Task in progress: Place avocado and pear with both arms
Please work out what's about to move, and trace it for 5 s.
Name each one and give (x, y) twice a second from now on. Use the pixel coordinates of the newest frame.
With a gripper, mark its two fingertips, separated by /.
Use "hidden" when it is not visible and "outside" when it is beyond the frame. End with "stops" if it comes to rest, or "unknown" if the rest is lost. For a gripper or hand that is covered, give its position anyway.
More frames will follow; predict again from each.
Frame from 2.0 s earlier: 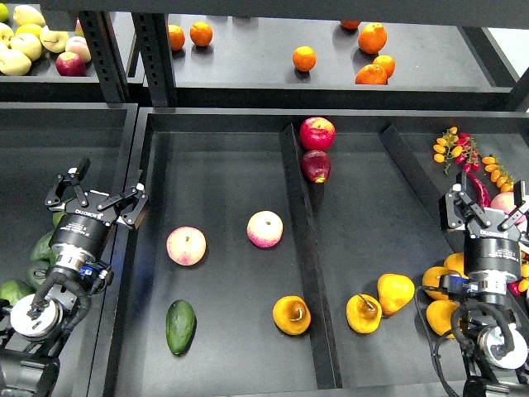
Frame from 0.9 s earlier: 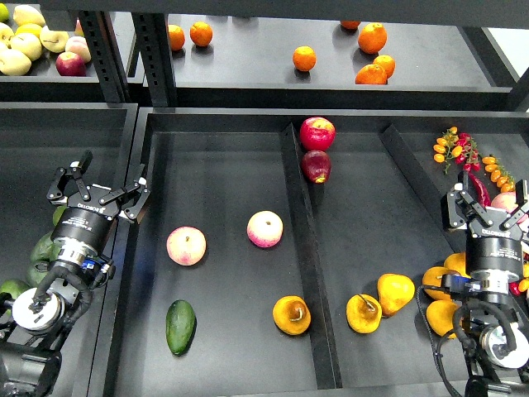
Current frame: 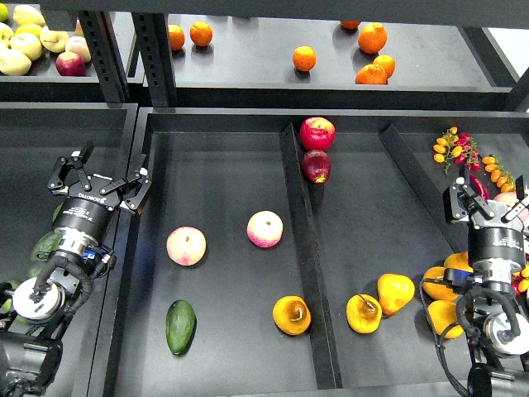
robot's left gripper: (104, 144)/(152, 159) (150, 130)/(188, 165) (173, 157)/(193, 206) (186, 227)/(172, 274) (200, 264)/(170, 300) (219, 277)/(183, 304) (208, 307)/(167, 326) (201, 310)/(160, 325) (189, 311)/(148, 323) (195, 318)/(154, 329) (193, 321)/(154, 327)
robot's right gripper: (517, 183)/(466, 173) (522, 164)/(472, 155) outside/(483, 155) outside/(495, 164) outside/(496, 163) outside/(493, 161) outside/(491, 179) outside/(490, 179) outside/(490, 176) outside/(492, 174) outside/(496, 171)

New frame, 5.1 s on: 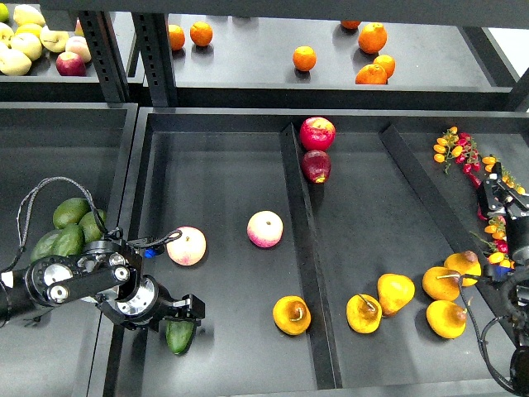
green avocado: (180, 327) (177, 328) (181, 328) (181, 328) (171, 316) (95, 229) (57, 236) (44, 247) (37, 254) stops
green avocado: hidden hidden hidden hidden hidden (18, 301) (18, 301) (11, 306) (2, 313) stops
robot's left gripper: (191, 322)/(154, 327) (186, 328)/(157, 334) (188, 323)/(169, 328) (185, 304)/(167, 310) (157, 242)/(139, 250) (97, 225)/(76, 236) (66, 234)/(45, 247) (49, 250)/(26, 265) (50, 251)/(22, 270) (47, 249)/(14, 270) (52, 243)/(12, 270)
robot's right gripper: outside/(498, 171) outside/(503, 173) outside/(505, 176) outside/(504, 181) outside/(504, 183) outside/(497, 184) outside/(496, 182) outside/(500, 178) outside/(500, 179) outside/(500, 182) outside/(503, 181)

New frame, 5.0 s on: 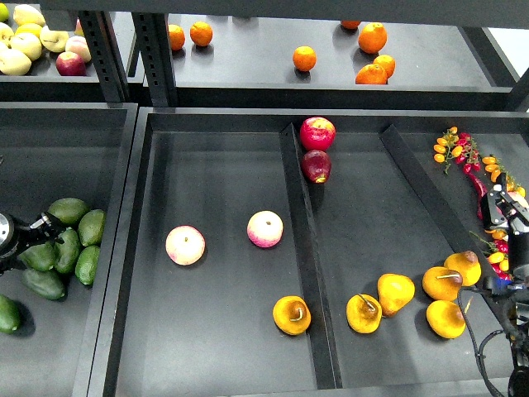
robot's left gripper: (52, 243)/(12, 270) (47, 236)/(7, 263) (47, 230)/(7, 258) (53, 230)/(14, 257) (69, 221)/(31, 249) (79, 221)/(41, 248) (86, 217)/(50, 243) (86, 214)/(50, 241) (87, 213)/(51, 241) (90, 213)/(55, 240) (91, 210)/(55, 237)
robot's right gripper: outside/(503, 181) outside/(500, 183) outside/(503, 163) (476, 146)/(429, 172) (389, 181)/(370, 226) (346, 203)/(346, 250) (309, 241)/(322, 286) (339, 272)/(350, 316) (334, 279)/(348, 322) (308, 273)/(324, 315) (294, 277)/(311, 318)

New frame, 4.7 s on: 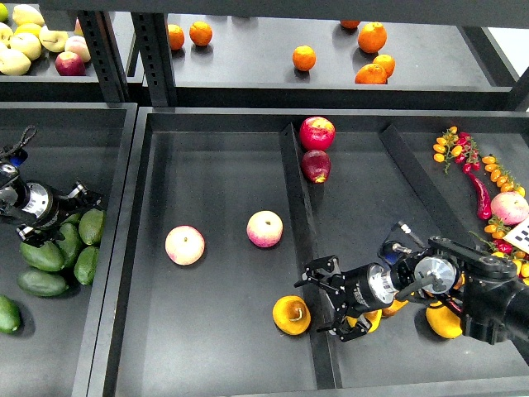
yellow pear: (292, 315) (292, 315) (292, 315) (292, 315) (292, 315) (292, 315) (288, 311) (284, 303) (279, 284) (303, 254) (340, 243)
robot's right gripper: (298, 278)/(315, 319) (297, 277)/(315, 317) (294, 279)/(312, 319) (292, 284)/(308, 319) (296, 283)/(310, 316) (296, 287)/(306, 312) (297, 290)/(303, 305) (297, 289)/(298, 294) (297, 278)/(297, 279) (325, 239)/(325, 241) (363, 231)/(363, 233)

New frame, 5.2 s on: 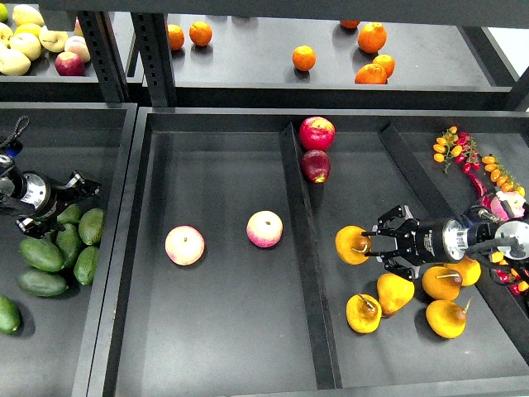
yellow pear: (353, 245) (357, 262) (359, 270) (360, 276) (361, 280) (364, 290) stops
yellow pear: (364, 313) (364, 313) (364, 313) (365, 315) (366, 319) (368, 329) (369, 333) stops
robot's left gripper: (90, 202)/(56, 231) (90, 201)/(56, 230) (90, 199)/(57, 228) (93, 198)/(60, 227) (94, 195)/(60, 224) (94, 195)/(61, 224) (93, 193)/(60, 222) (105, 172)/(75, 204) (117, 118)/(106, 162) (116, 111)/(123, 156) (119, 93)/(148, 133)
robot's right gripper: (372, 238)/(372, 241) (377, 255)/(377, 257) (376, 260)/(376, 263) (378, 269)/(378, 273) (379, 273)/(379, 279) (384, 281)/(385, 289) (382, 272)/(386, 298) (375, 252)/(379, 282) (373, 208)/(372, 241) (382, 150)/(366, 193) (365, 123)/(333, 157)

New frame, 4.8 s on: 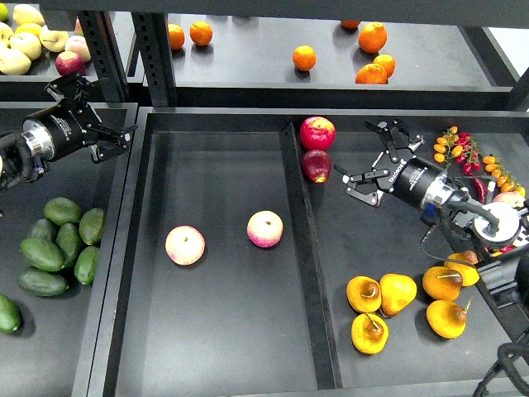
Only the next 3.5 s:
robot's left gripper: (113, 96)/(133, 141) (134, 121)/(164, 156) (107, 114)/(151, 135) (81, 105)/(131, 123) (60, 125)/(113, 142) (46, 143)/(101, 157) (37, 166)/(92, 179) (25, 175)/(82, 186)
robot's right gripper: (375, 126)/(349, 166) (359, 120)/(323, 149) (400, 111)/(356, 126) (411, 120)/(366, 134) (431, 137)/(384, 147) (456, 157)/(406, 162) (461, 180)/(411, 184) (465, 191)/(414, 195)

